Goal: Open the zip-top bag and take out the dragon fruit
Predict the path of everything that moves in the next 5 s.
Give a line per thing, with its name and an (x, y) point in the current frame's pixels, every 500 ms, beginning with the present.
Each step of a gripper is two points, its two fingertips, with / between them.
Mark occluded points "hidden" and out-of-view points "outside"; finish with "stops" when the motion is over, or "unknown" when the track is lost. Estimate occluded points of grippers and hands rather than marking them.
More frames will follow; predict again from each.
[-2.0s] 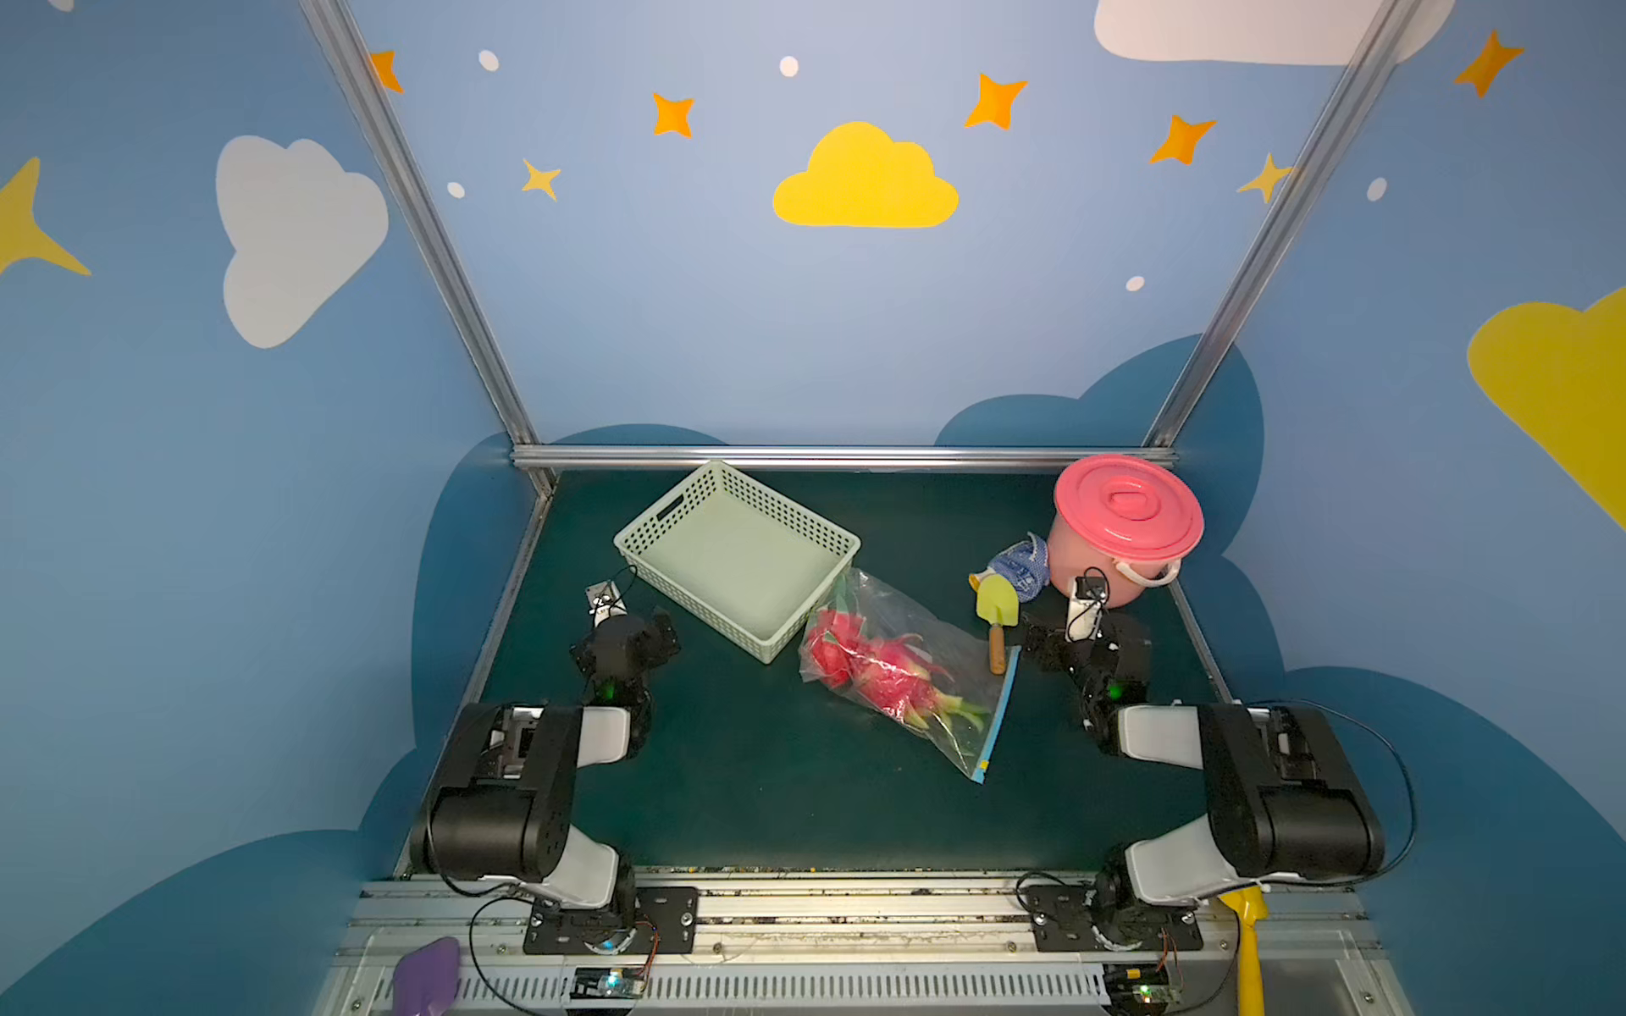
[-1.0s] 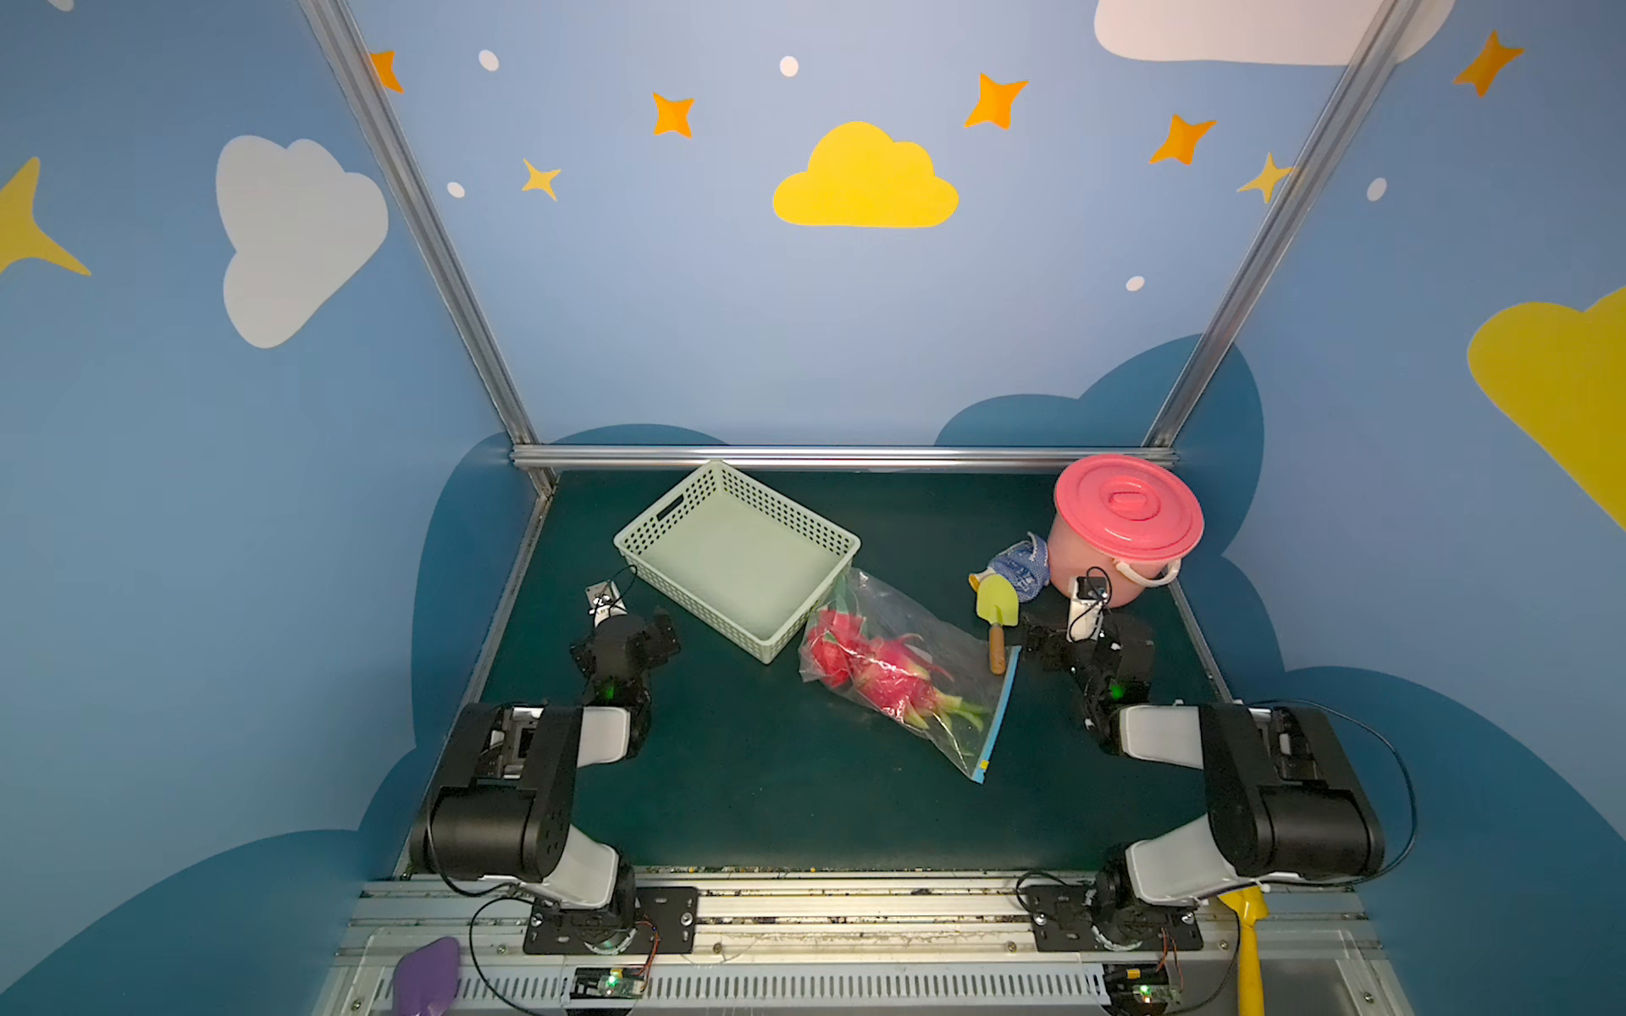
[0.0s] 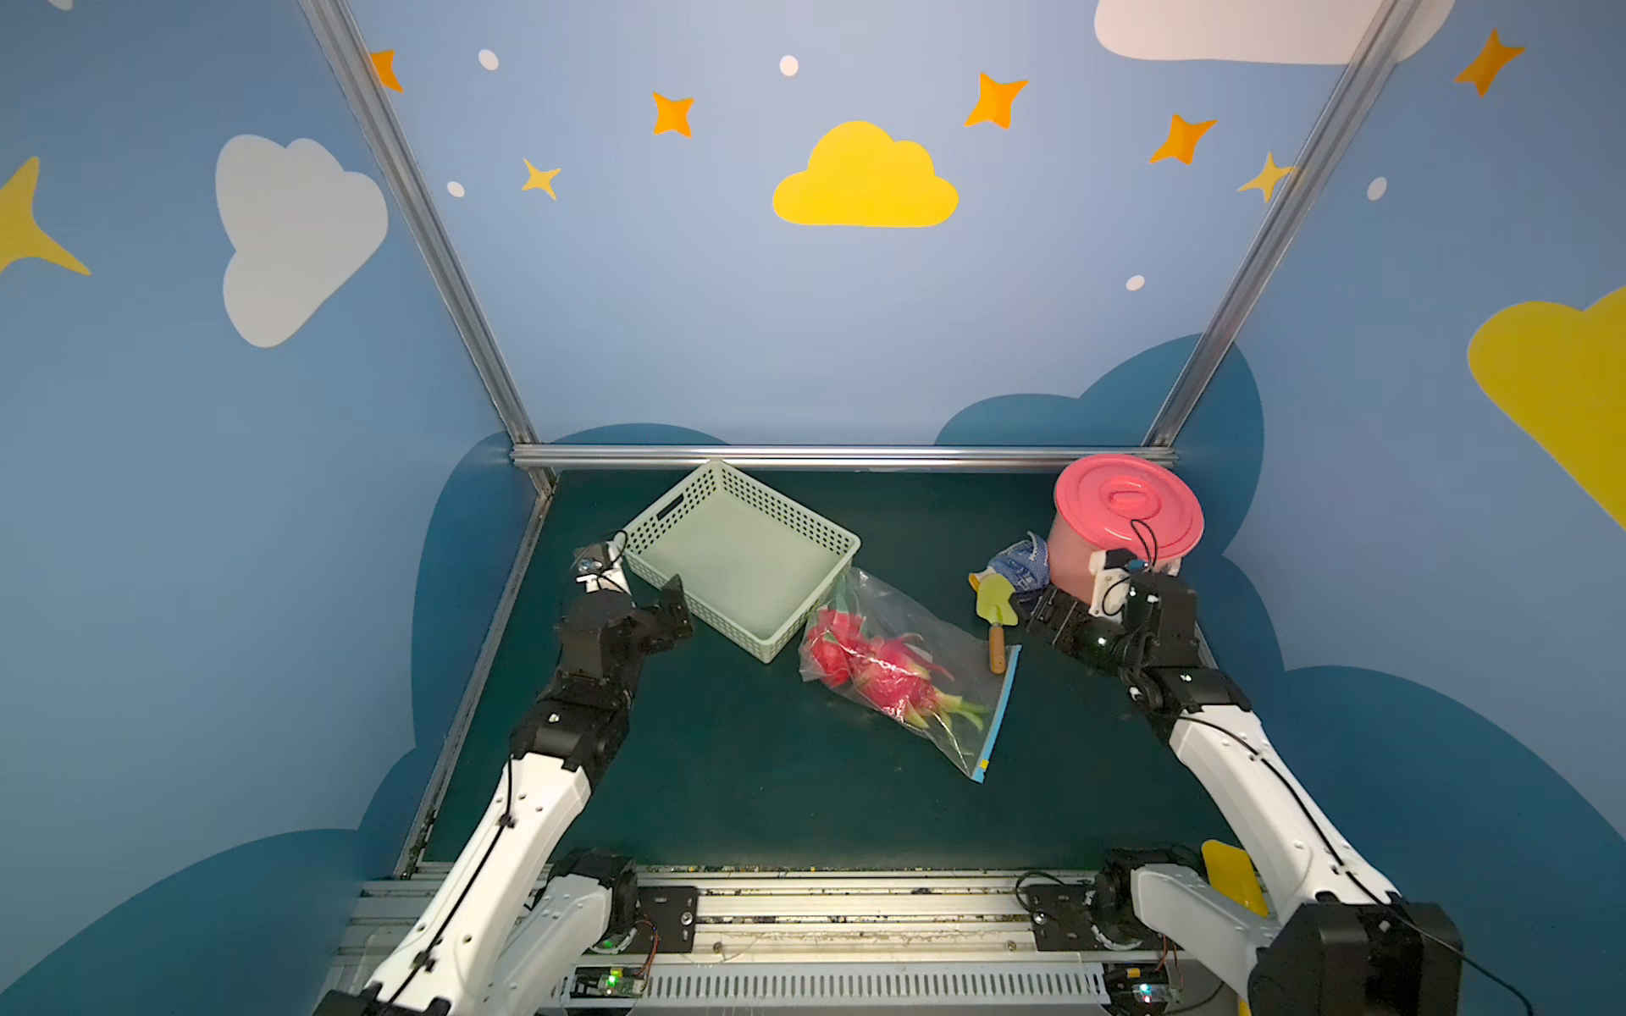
clear zip-top bag: (910, 671) (910, 671) (910, 671) (908, 669) (891, 636) (866, 605) (846, 595) stops
pink dragon fruit with yellow-green tips: (902, 681) (902, 681) (902, 681) (900, 679) (883, 648) (859, 614) (848, 602) (846, 602) (844, 602) (841, 605) (836, 615)
left gripper: (676, 582)/(686, 622) (818, 724)/(798, 757) (852, 747)/(827, 778) (863, 754)/(837, 784) (886, 765)/(849, 793) (869, 702)/(842, 741) (820, 621)/(810, 667) (818, 599)/(803, 649) (818, 587)/(803, 632) (808, 587)/(800, 607) (798, 584)/(793, 594)
right gripper: (1039, 605)/(1037, 640) (986, 704)/(1001, 749) (990, 710)/(999, 734) (991, 703)/(996, 713) (962, 632)/(965, 640) (908, 565)/(911, 572) (868, 531)/(871, 538) (859, 528)/(861, 536) (859, 528)/(861, 536) (859, 528)/(861, 536) (907, 508)/(907, 528)

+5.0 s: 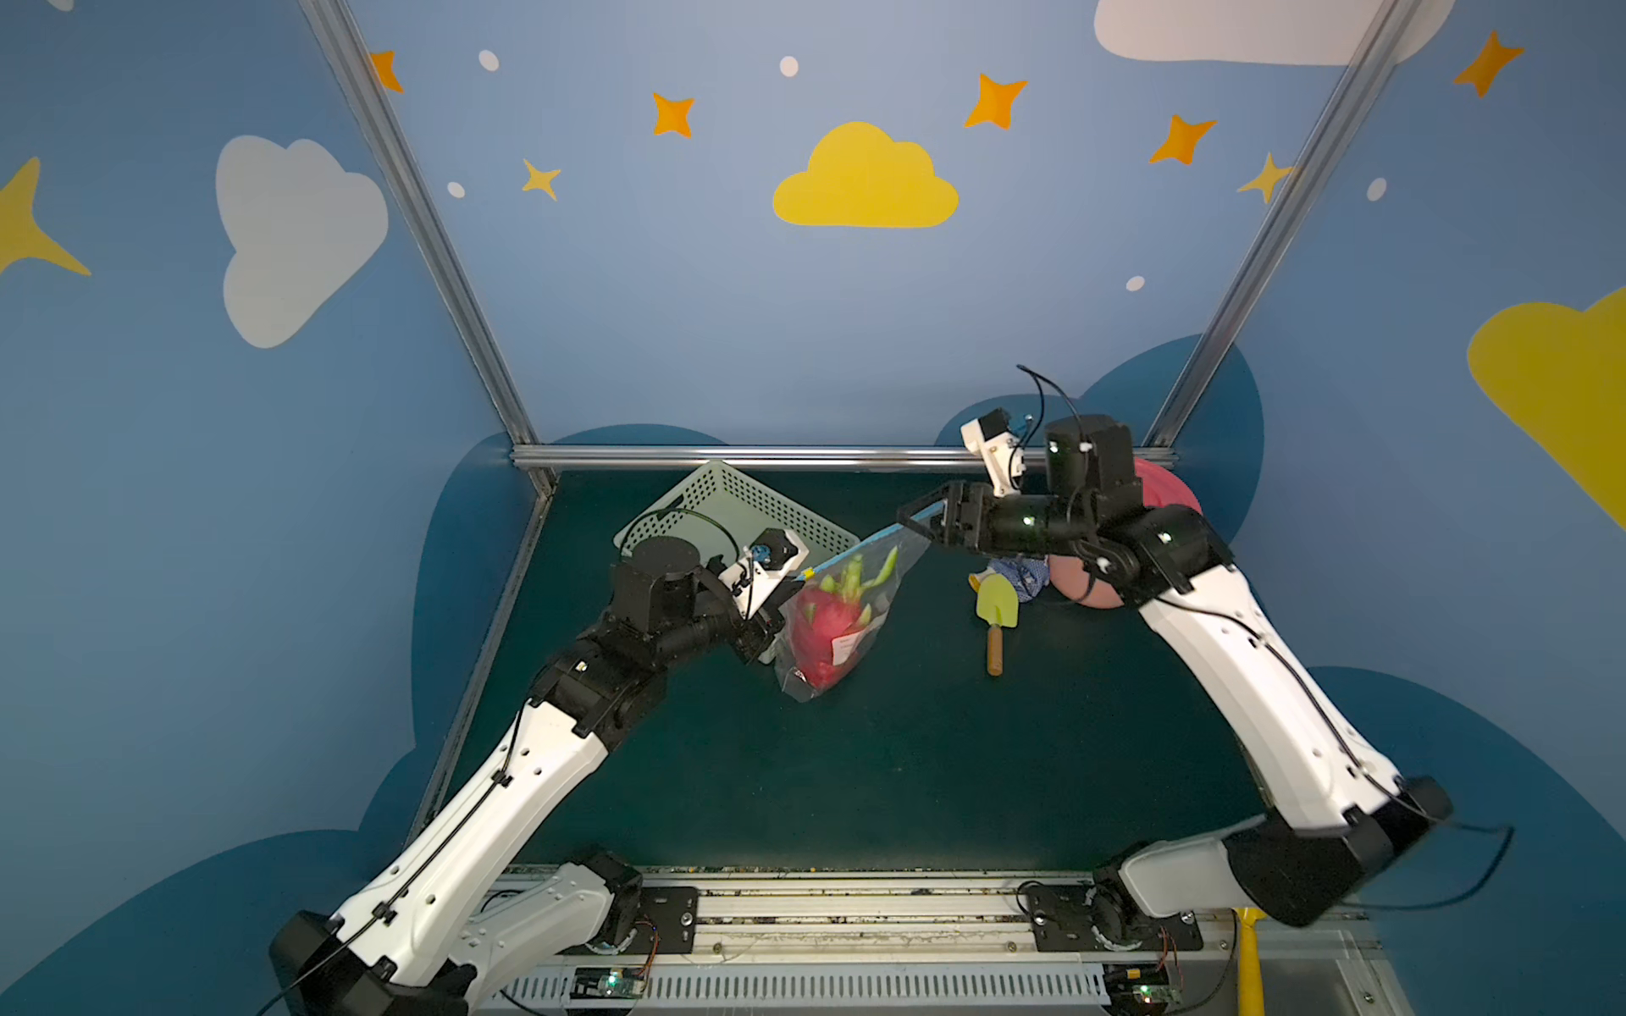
clear zip-top bag: (844, 605) (837, 628) (835, 634) (834, 636) (834, 638) (837, 638) (841, 638) (843, 638) (844, 638) (857, 649) (879, 668)
pink dragon fruit with yellow-green tips: (836, 615) (830, 629) (828, 633) (828, 634) (828, 635) (828, 636) (828, 638) (828, 638) (828, 638) (839, 648) (857, 665)
pink dragon fruit with green tips: (818, 660) (816, 667) (816, 668) (816, 668) (816, 668) (816, 668) (816, 668) (816, 668) (816, 668) (828, 685) (849, 714)
right gripper: (907, 508)/(907, 528) (852, 555)/(852, 588) (830, 569)/(833, 599) (816, 574)/(823, 598) (807, 580)/(817, 598) (815, 583)/(821, 605) (823, 587)/(826, 612) (809, 581)/(815, 603) (804, 582)/(810, 596) (839, 594)/(843, 604) (895, 610)/(899, 620)

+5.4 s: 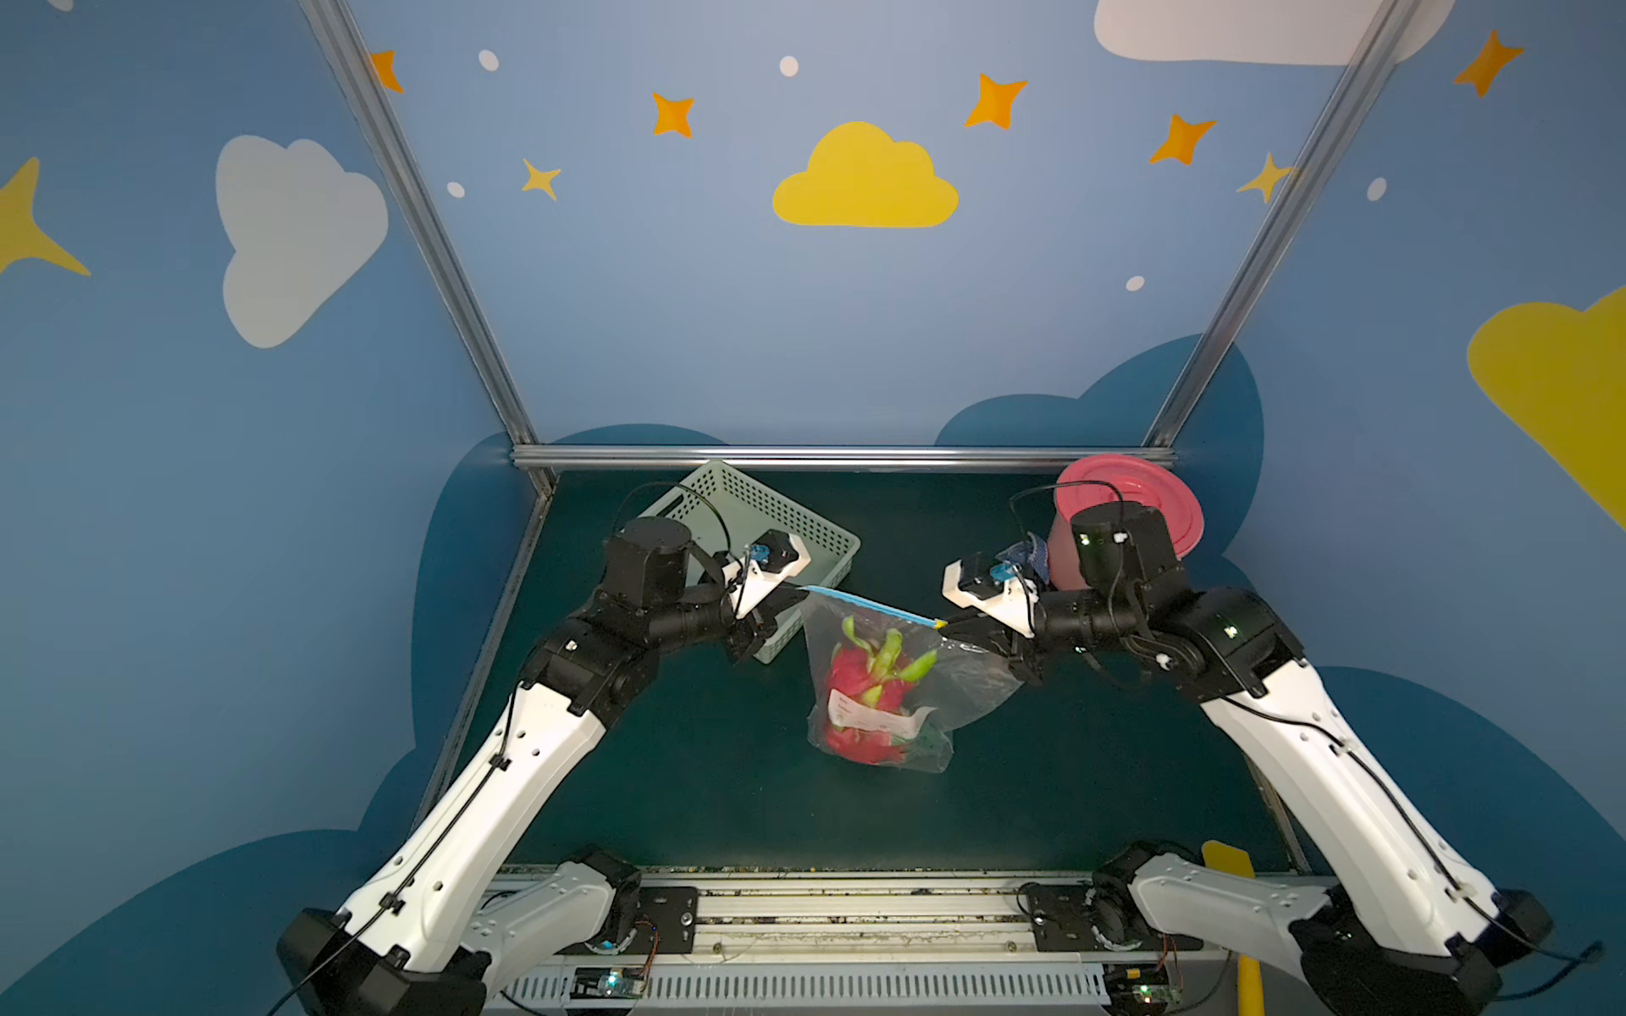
clear zip-top bag: (897, 683) (869, 707) (859, 718) (859, 719) (860, 719) (874, 729) (864, 726) (869, 726) stops
pink dragon fruit with yellow-green tips: (871, 678) (848, 692) (841, 698) (839, 698) (837, 697) (856, 716) (854, 716) (854, 719) stops
left gripper: (803, 587)/(798, 597) (798, 588)/(793, 599) (797, 591)/(792, 601) (799, 593)/(794, 604) (797, 596)/(792, 606) (777, 589)/(752, 635) (795, 622)/(755, 658) (810, 663)/(793, 696) (811, 664)/(796, 693) stops
right gripper: (940, 622)/(943, 632) (964, 643)/(964, 673) (913, 659)/(910, 695) (885, 691)/(883, 715) (889, 708)/(886, 721) (927, 714)/(925, 724) (915, 701)/(912, 711) (912, 704)/(910, 714) (908, 708)/(905, 718) stops

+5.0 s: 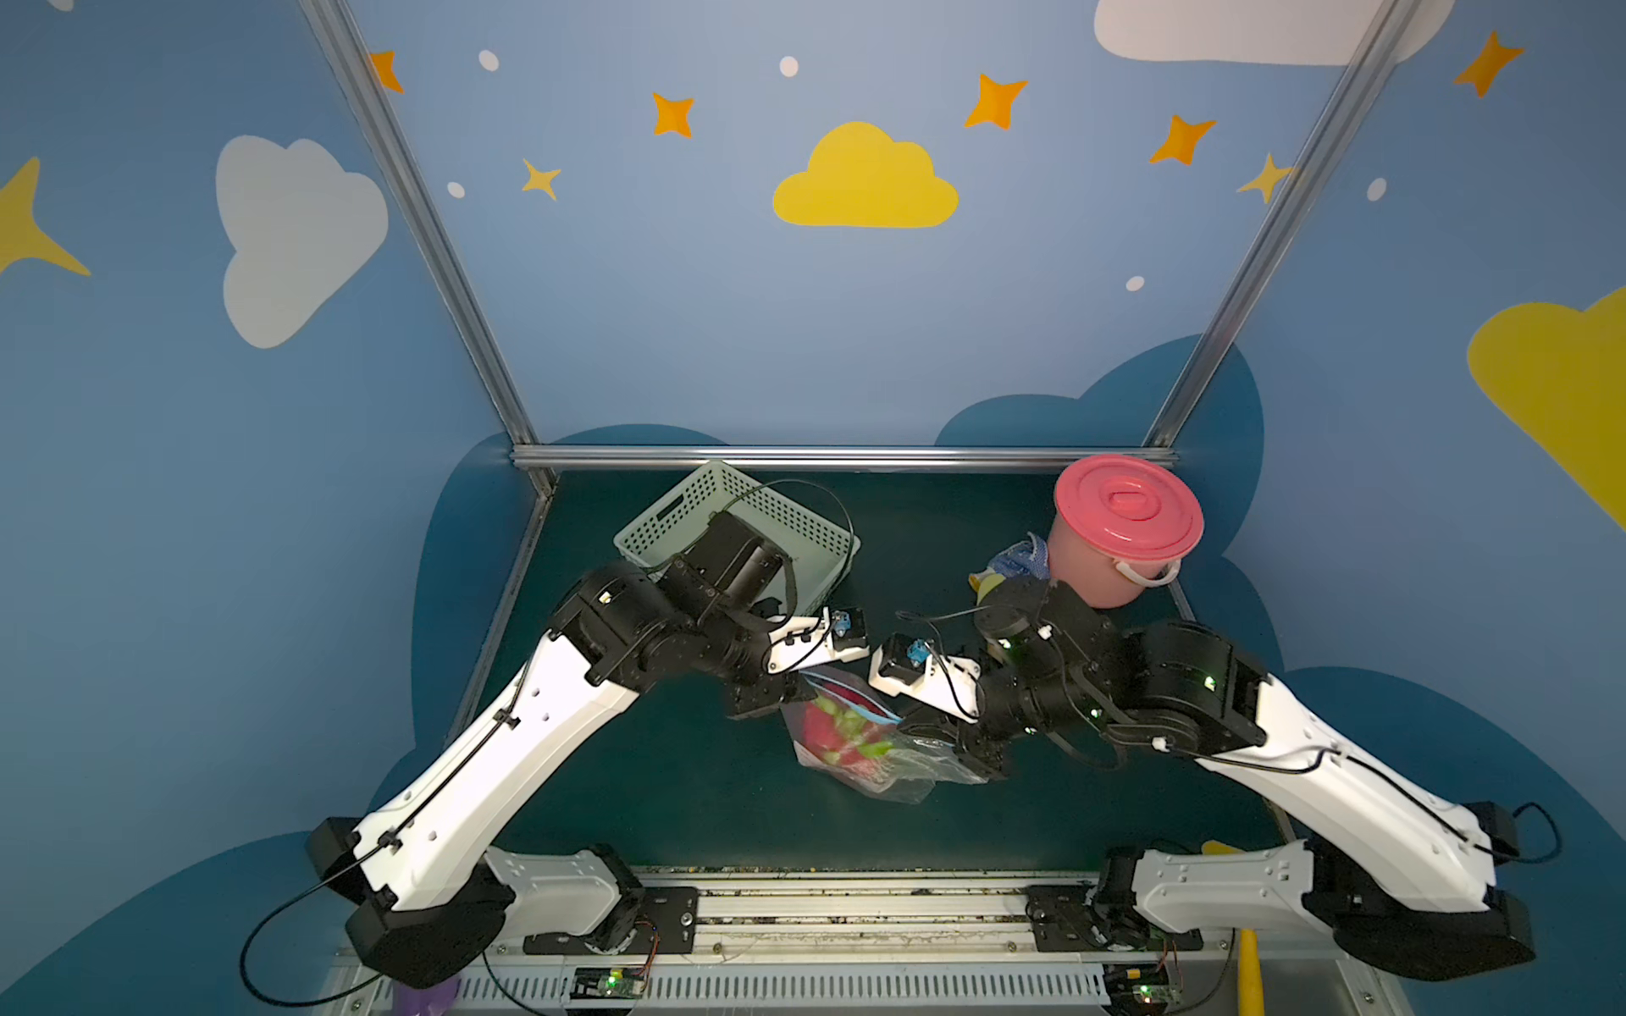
clear zip-top bag: (869, 739) (868, 736) (867, 732) (867, 729) (869, 726) (871, 725) (871, 724) (873, 725) (877, 725) (880, 717) (881, 707)
left gripper: (813, 665)/(803, 686) (807, 663)/(798, 679) (801, 661)/(794, 672) (800, 657)/(793, 667) (800, 653)/(793, 663) (798, 651)/(791, 661) (799, 652)/(792, 662) (800, 653)/(793, 663) (803, 652)/(794, 664) (812, 628)/(793, 653) (827, 611)/(797, 648)
right gripper: (899, 716)/(897, 726) (904, 715)/(901, 725) (909, 714)/(906, 724) (922, 711)/(919, 722) (938, 709)/(935, 719) (970, 721)/(968, 732) (983, 728)/(975, 752) (930, 697)/(932, 724) (892, 678)/(902, 696) (889, 667)/(897, 679) (887, 641)/(894, 651)

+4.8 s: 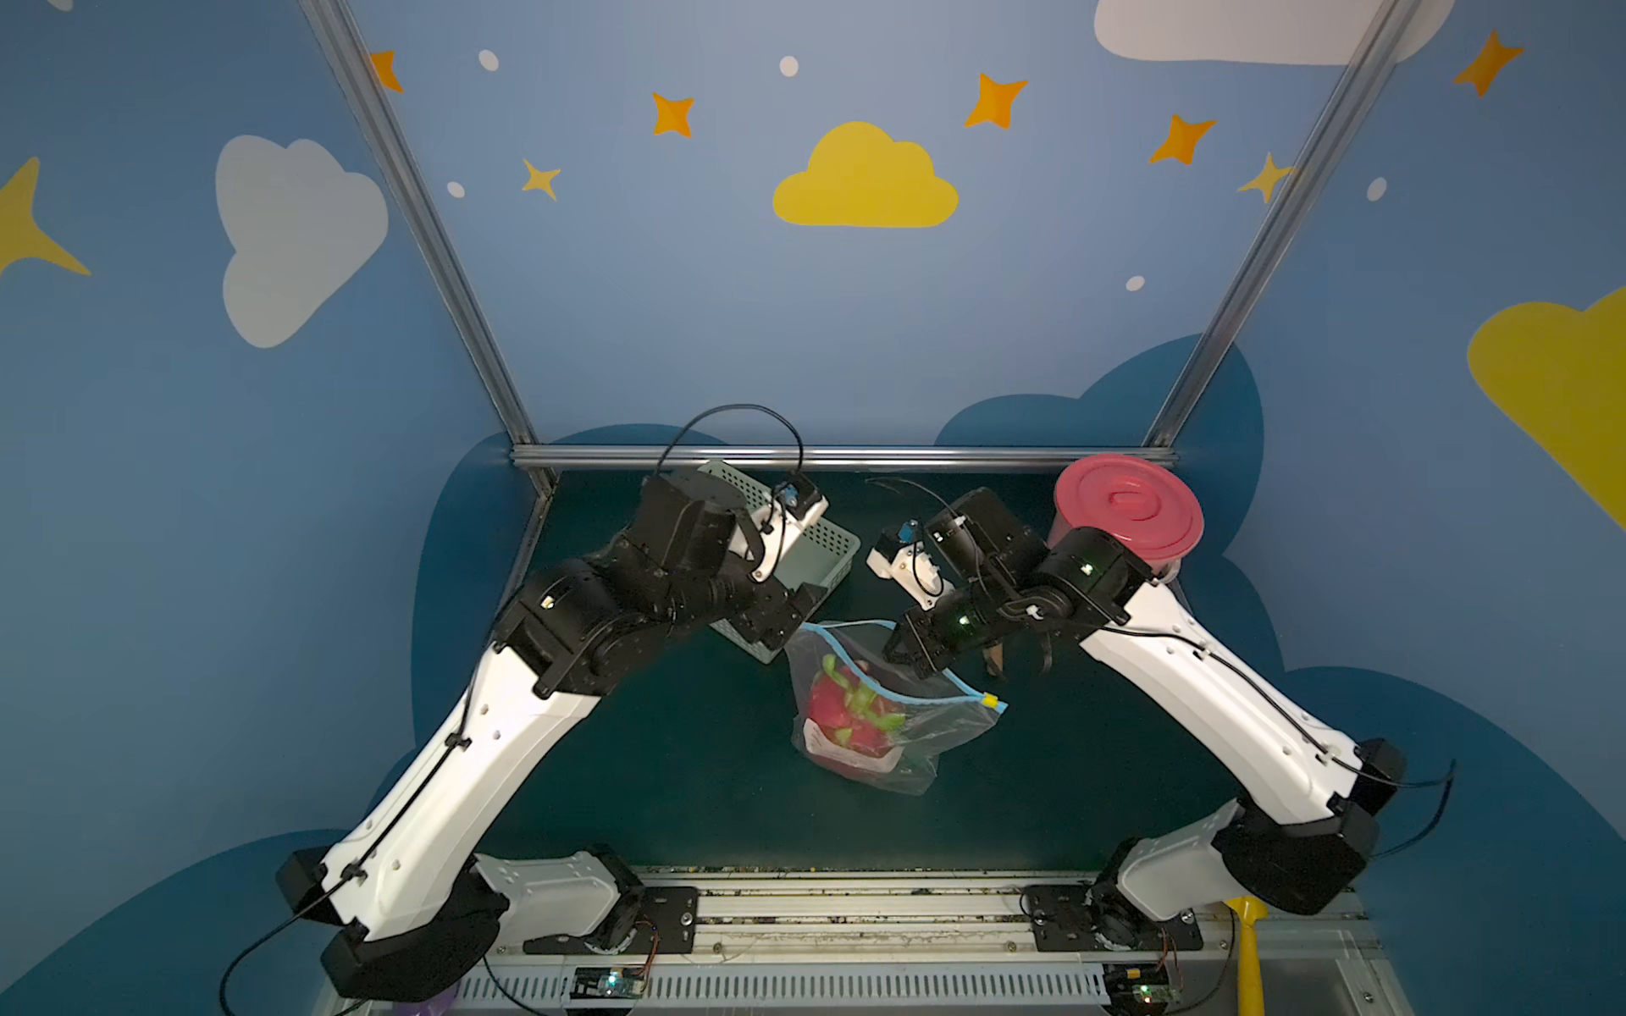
clear zip-top bag: (882, 706) (880, 708) (876, 706) (857, 684) (854, 673) (880, 694) (882, 696) (889, 702) (894, 704) stops
pink dragon fruit with yellow-green tips: (854, 706) (850, 706) (847, 703) (848, 668) (872, 649) (899, 691) (905, 701) (910, 711) (915, 714) (919, 714) (932, 698)
pink dragon fruit with green tips: (856, 747) (856, 745) (858, 744) (827, 724) (795, 695) (821, 696) (821, 696) (828, 697) (833, 698) stops
left gripper: (821, 594)/(790, 635) (836, 636)/(808, 668) (836, 665)/(817, 687) (838, 631)/(832, 643) (880, 593)/(873, 602) (910, 627)/(902, 635) (927, 632)/(920, 640) (943, 642)/(935, 650) stops
right gripper: (889, 648)/(897, 658) (883, 632)/(889, 642) (884, 621)/(889, 631) (911, 609)/(916, 622) (962, 621)/(967, 642) (982, 667)/(988, 693) (963, 681)/(971, 709) (953, 693)/(966, 723) (947, 701)/(961, 728) (954, 702)/(964, 723) (970, 685)/(977, 701)

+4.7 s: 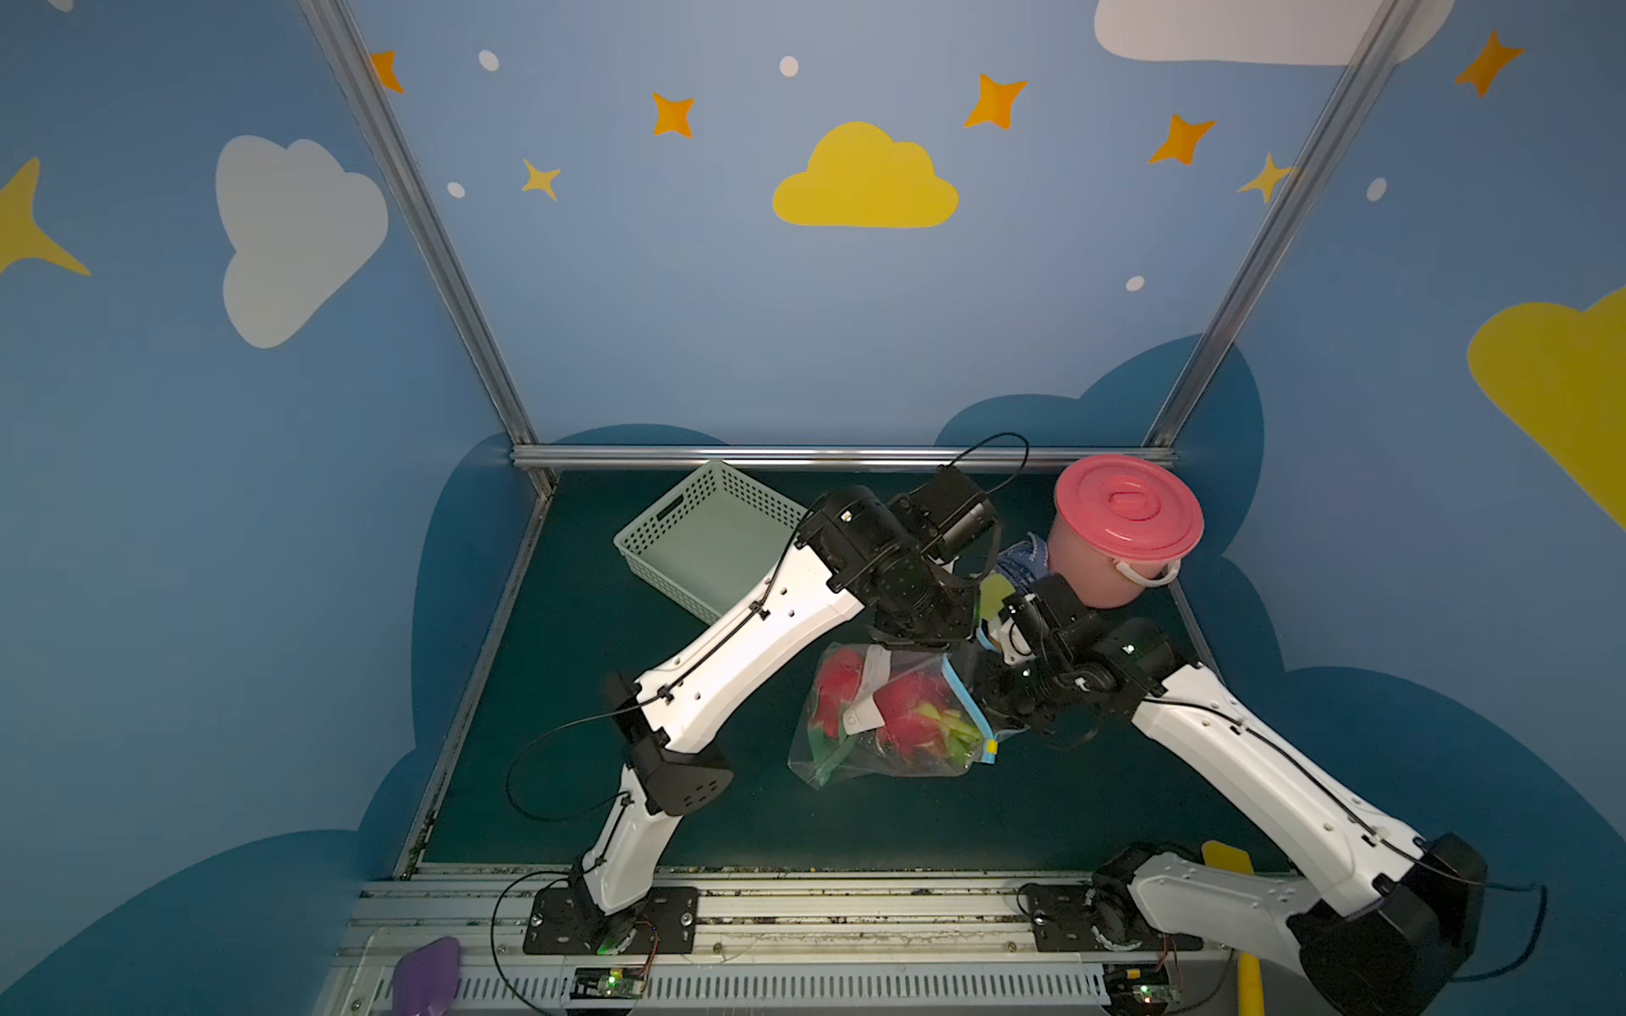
clear zip-top bag: (902, 706) (904, 704) (896, 695) (878, 679) (849, 682) (833, 680) (828, 676) (831, 671) (887, 691) (893, 691) (902, 703)
pink dragon fruit with yellow-green tips: (922, 714) (939, 688) (971, 653) (968, 586) (901, 529) (822, 535) (777, 559) (749, 569) hidden hidden (752, 569)
left gripper: (950, 645)/(943, 653) (944, 641)/(936, 649) (932, 628)/(925, 636) (869, 625)/(861, 632) (808, 640)/(800, 648) (788, 639)/(781, 646) (788, 625)/(780, 632) (828, 584)/(821, 592) (935, 605)/(927, 612) (940, 611)/(932, 618) (956, 616)/(948, 624)
right gripper: (960, 701)/(968, 719) (977, 674)/(983, 689) (1003, 625)/(1008, 641) (1007, 556)/(1012, 571) (928, 494)/(935, 509) (834, 499)/(844, 513) (783, 516)/(803, 533) (889, 442)/(910, 460) (955, 597)/(976, 617) (949, 640)/(969, 659) (938, 686)/(959, 707)

